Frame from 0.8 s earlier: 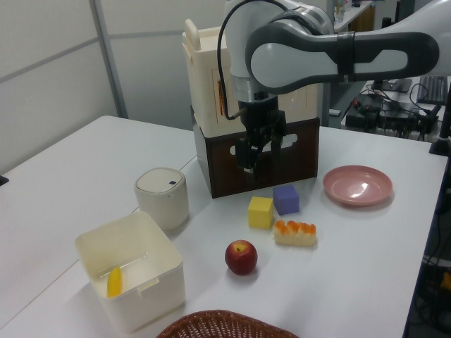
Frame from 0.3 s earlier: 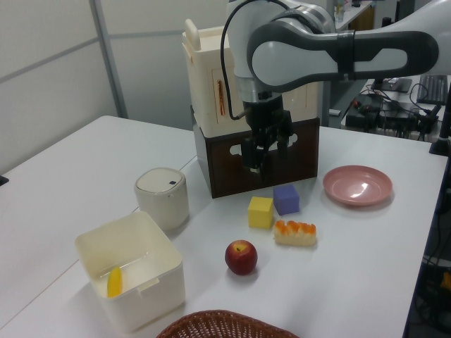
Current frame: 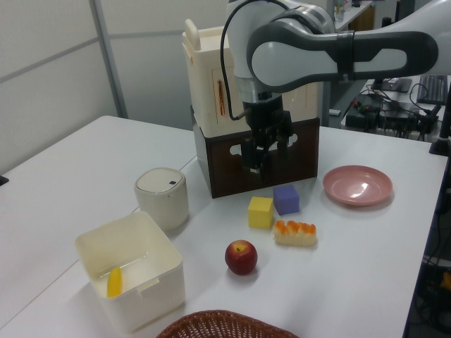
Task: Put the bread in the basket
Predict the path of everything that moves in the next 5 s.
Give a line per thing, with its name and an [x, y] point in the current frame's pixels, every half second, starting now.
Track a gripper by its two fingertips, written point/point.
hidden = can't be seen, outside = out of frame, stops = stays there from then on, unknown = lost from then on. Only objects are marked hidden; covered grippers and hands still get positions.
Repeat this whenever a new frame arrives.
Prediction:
bread roll: [295, 233] [295, 233] [295, 233] [295, 233] [295, 233] [295, 233] [293, 232] [286, 229] [261, 240] [237, 281] [257, 327]
gripper: [283, 159]/[261, 179] [281, 161]/[259, 181] [288, 161]/[268, 181] [293, 168]/[275, 186] [303, 182]/[288, 201] [314, 211]/[303, 232] [311, 224]/[303, 242] [305, 226]/[302, 235] [279, 223]/[277, 234] [251, 265]/[249, 281] [242, 279]/[239, 316]

